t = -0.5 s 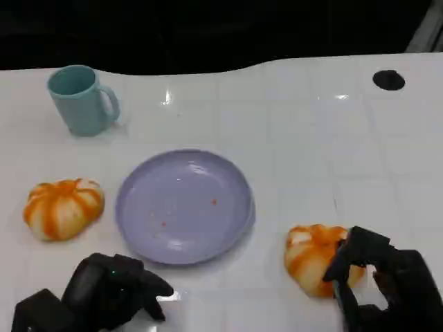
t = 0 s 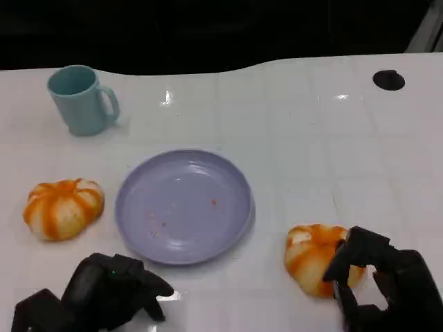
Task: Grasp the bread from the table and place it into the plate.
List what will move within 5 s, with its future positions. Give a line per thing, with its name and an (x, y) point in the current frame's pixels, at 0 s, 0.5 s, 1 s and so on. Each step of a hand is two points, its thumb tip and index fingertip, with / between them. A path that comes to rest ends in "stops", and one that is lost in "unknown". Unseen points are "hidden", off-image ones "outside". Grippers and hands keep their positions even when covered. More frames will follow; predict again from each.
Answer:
orange-striped bread bun: (324, 260) (324, 260) (324, 260) (324, 260) (324, 260) (319, 255) (310, 243) (283, 220) (243, 202) (201, 191) (167, 222)
right black robot hand: (338, 282)/(325, 279) (339, 291)/(315, 261) (339, 301)/(305, 243) (338, 308)/(296, 229) (335, 304)/(293, 230) (321, 290)/(291, 232) (306, 273)/(290, 227) (279, 252)/(269, 205) (240, 233)/(228, 184) (201, 219)/(183, 170) (193, 223)/(170, 160)

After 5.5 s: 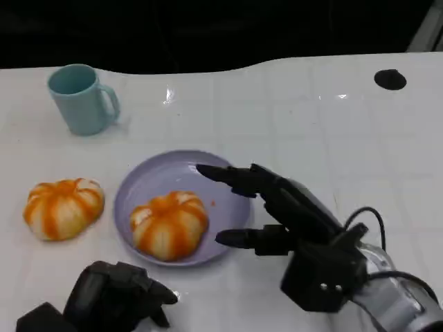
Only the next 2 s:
right black robot hand: (216, 238)/(197, 167) (260, 258)/(242, 215) (304, 278)/(287, 263) (340, 296)/(324, 304) (342, 305)/(326, 313)

